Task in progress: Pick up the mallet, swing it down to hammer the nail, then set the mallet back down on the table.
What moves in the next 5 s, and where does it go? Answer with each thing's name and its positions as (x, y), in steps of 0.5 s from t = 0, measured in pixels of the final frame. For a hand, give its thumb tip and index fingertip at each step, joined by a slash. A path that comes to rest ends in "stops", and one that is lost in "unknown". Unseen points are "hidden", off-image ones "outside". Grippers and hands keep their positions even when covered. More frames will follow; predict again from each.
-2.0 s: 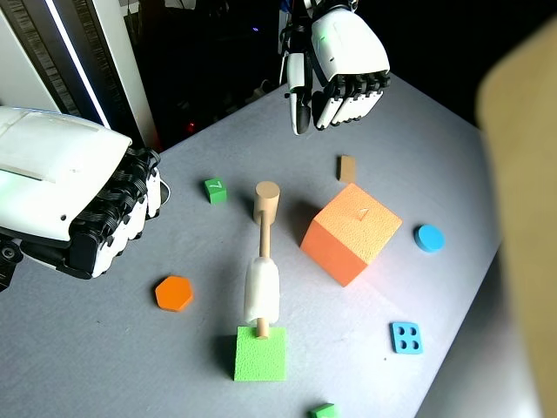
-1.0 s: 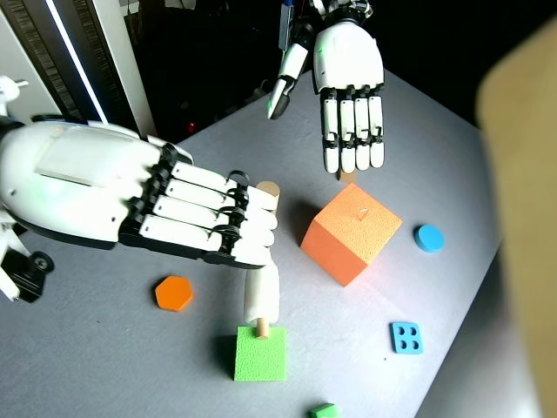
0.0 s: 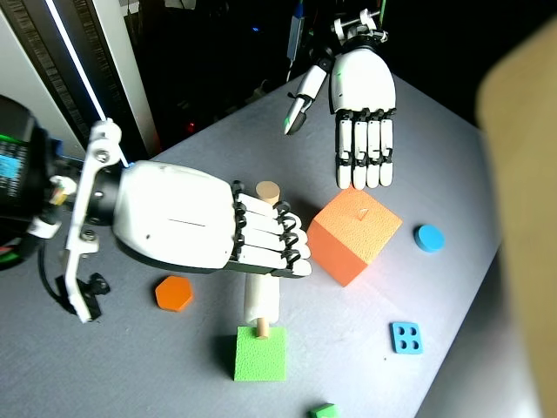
wooden mallet with white grip: (264, 260) (264, 260) (264, 260) (264, 260) (264, 260) (264, 260) (263, 260) (262, 260) (259, 260) (256, 260) (247, 248)
left robot hand: (228, 209)/(299, 224) (238, 237)/(312, 253) (240, 251)/(307, 266) (242, 258)/(312, 271) (244, 259)/(310, 270) (246, 261)/(307, 273) (247, 263)/(303, 274) (249, 263)/(296, 272) (249, 262)/(287, 268) (250, 250)/(276, 259) (244, 237)/(270, 250)
right robot hand: (287, 133)/(344, 187) (287, 139)/(343, 194) (289, 144)/(342, 199) stops

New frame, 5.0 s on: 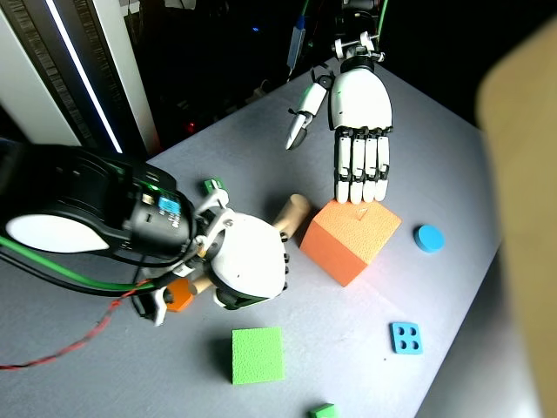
wooden mallet with white grip: (247, 248) (209, 235) (235, 208) (262, 198) (285, 192) (317, 192) (330, 195) (329, 205) (318, 219) (306, 233) (294, 237)
left robot hand: (244, 237)/(270, 250) (213, 219)/(238, 233) (247, 191)/(275, 204) (277, 180)/(306, 193) (294, 174)/(320, 189) (320, 176)/(345, 191) (333, 180)/(358, 193) (331, 189)/(356, 202) (319, 202)/(343, 216) (307, 215)/(331, 229) (294, 220)/(317, 234)

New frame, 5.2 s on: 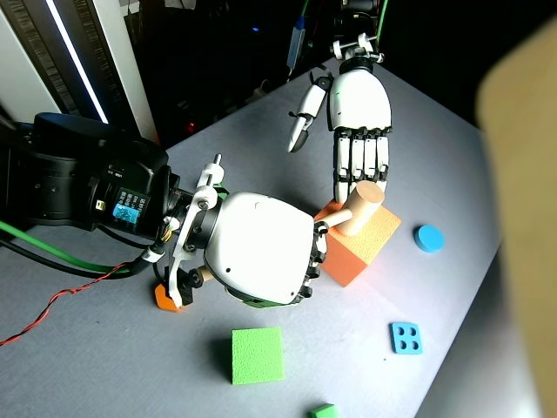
wooden mallet with white grip: (289, 239) (256, 220) (224, 210) (234, 217) (243, 221) (244, 222) (247, 235) (251, 259) stops
left robot hand: (289, 222)/(312, 236) (261, 201)/(289, 216) (228, 192)/(254, 207) (237, 199)/(259, 214) (246, 204)/(274, 219) (247, 206)/(288, 222) (249, 208)/(298, 225) (249, 209)/(304, 226) (235, 203)/(300, 215) (190, 186)/(262, 200) (170, 181)/(220, 191)
right robot hand: (291, 151)/(341, 202) (290, 151)/(341, 202) (292, 151)/(341, 203) (303, 147)/(356, 201) (309, 140)/(363, 195) (308, 133)/(364, 187) (307, 128)/(363, 183) (303, 127)/(359, 183) (299, 126)/(355, 182) (299, 126)/(353, 183) (298, 130)/(337, 165)

